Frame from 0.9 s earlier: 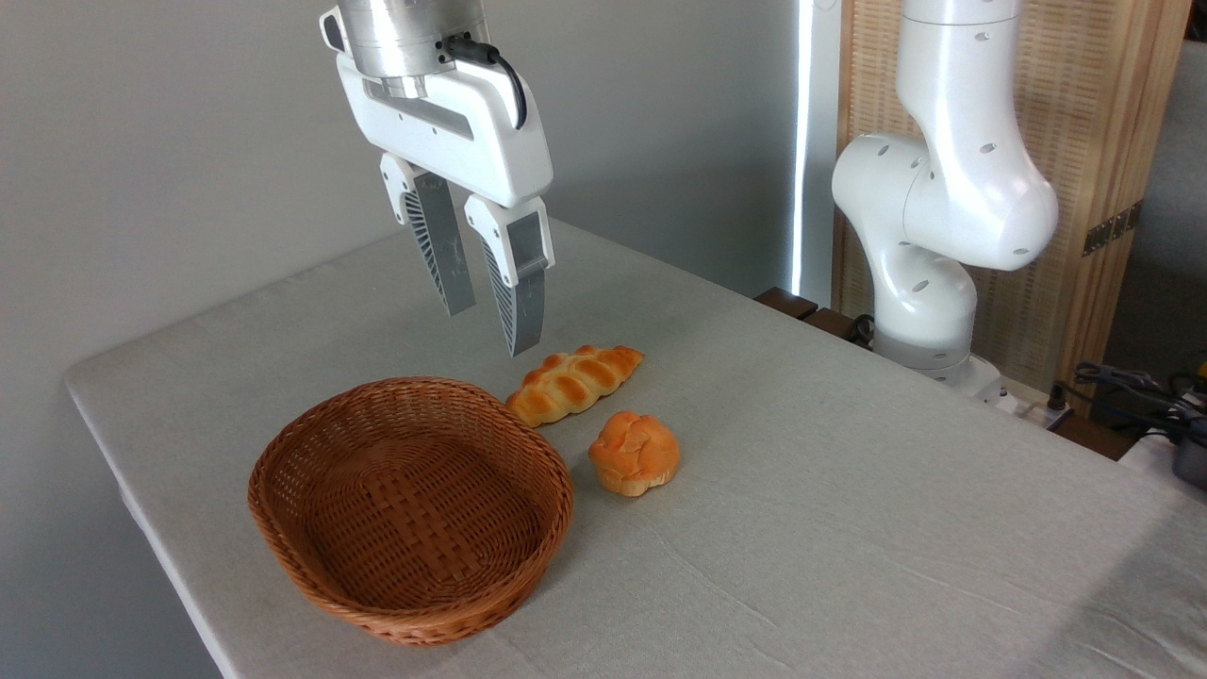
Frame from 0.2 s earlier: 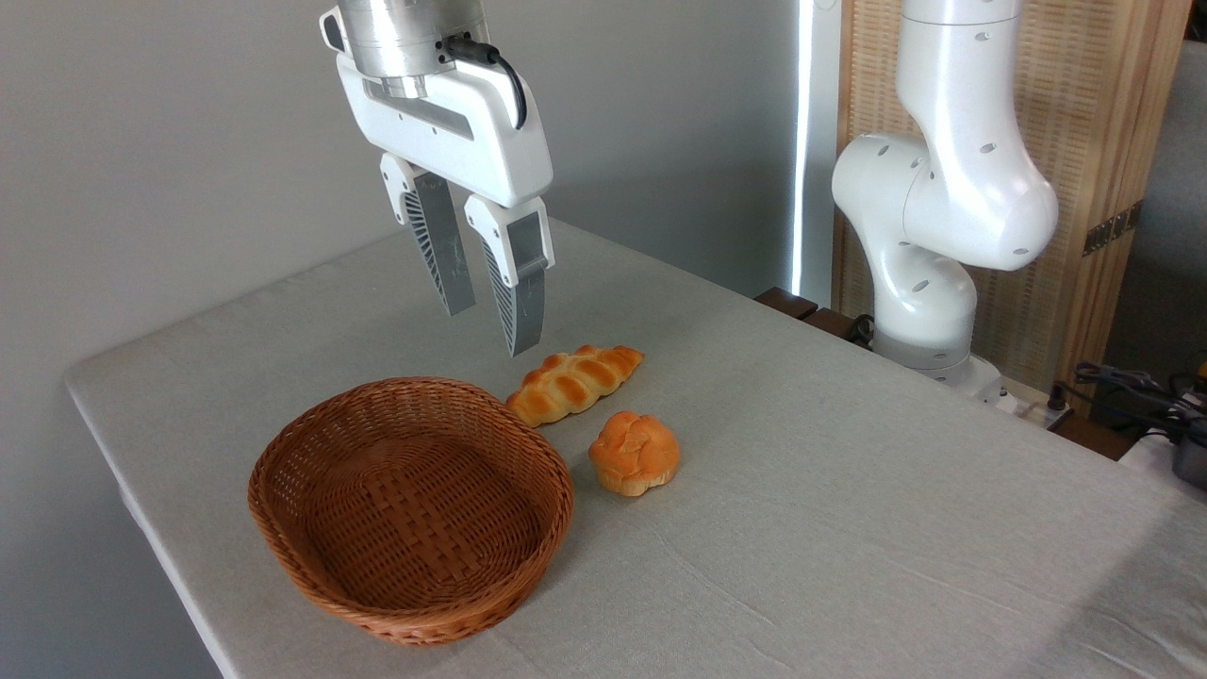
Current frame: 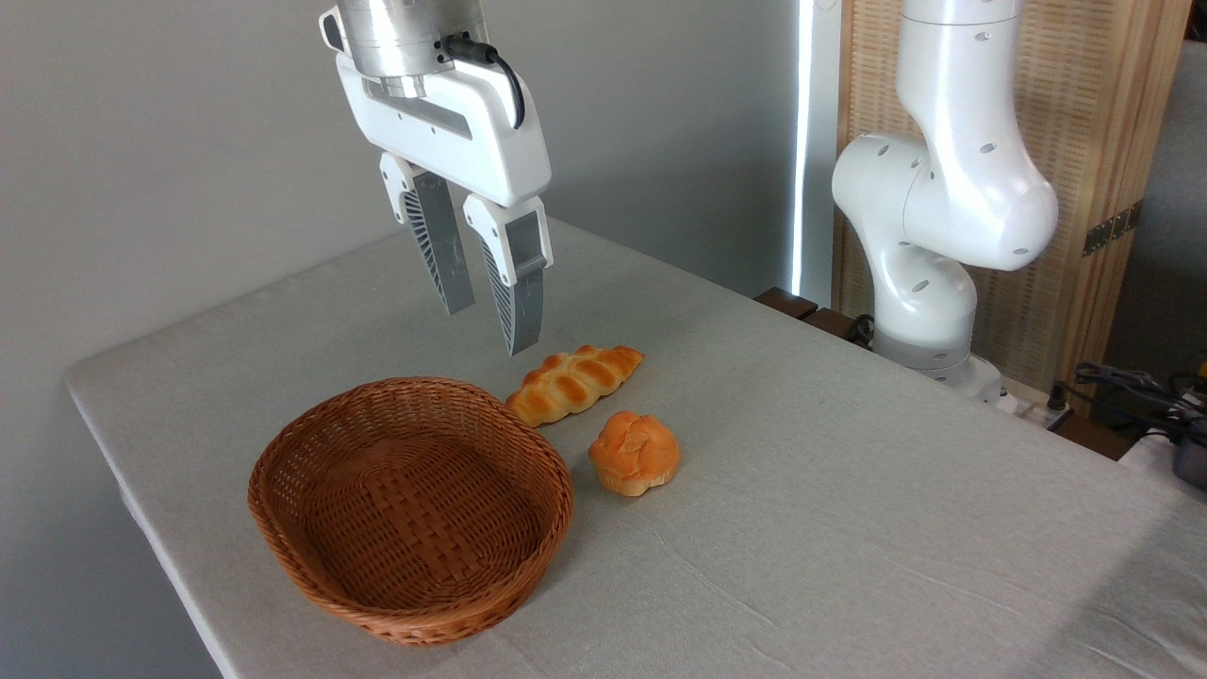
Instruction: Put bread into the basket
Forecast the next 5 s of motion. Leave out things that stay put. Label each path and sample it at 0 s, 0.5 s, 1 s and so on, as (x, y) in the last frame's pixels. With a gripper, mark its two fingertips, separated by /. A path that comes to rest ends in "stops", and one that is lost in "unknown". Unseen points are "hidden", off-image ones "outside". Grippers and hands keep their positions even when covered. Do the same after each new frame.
long croissant bread: (573, 383) (573, 383) (573, 383) (573, 383) (573, 383) (540, 384) (456, 388) (371, 392) (362, 422) (372, 460) (379, 490)
robot gripper: (462, 309)/(522, 351) (515, 290)/(562, 332) (551, 343)/(586, 383) (555, 360)/(584, 392) (561, 372)/(582, 396) (534, 375)/(549, 394) (454, 374)/(468, 394) (374, 374)/(388, 394) (364, 376)/(380, 402) (370, 380)/(390, 411) (394, 362)/(424, 399)

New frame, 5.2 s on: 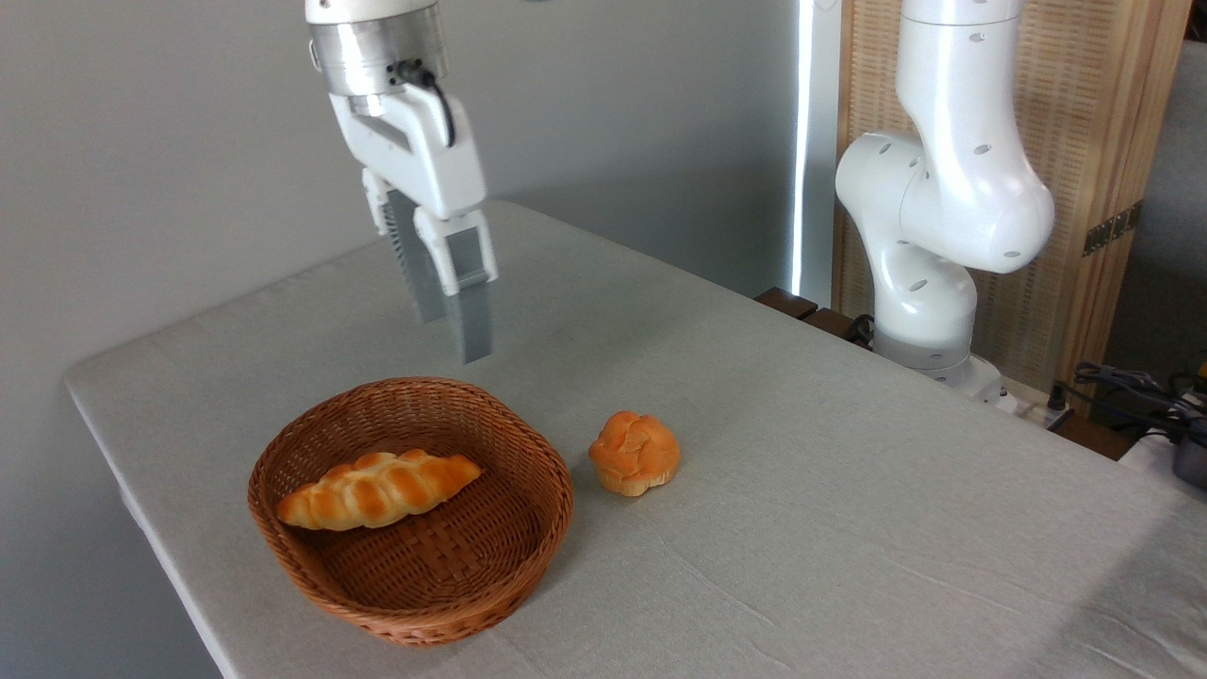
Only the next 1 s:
robot gripper: (432, 321)/(477, 360) (452, 303)/(507, 345) (451, 302)/(509, 345)

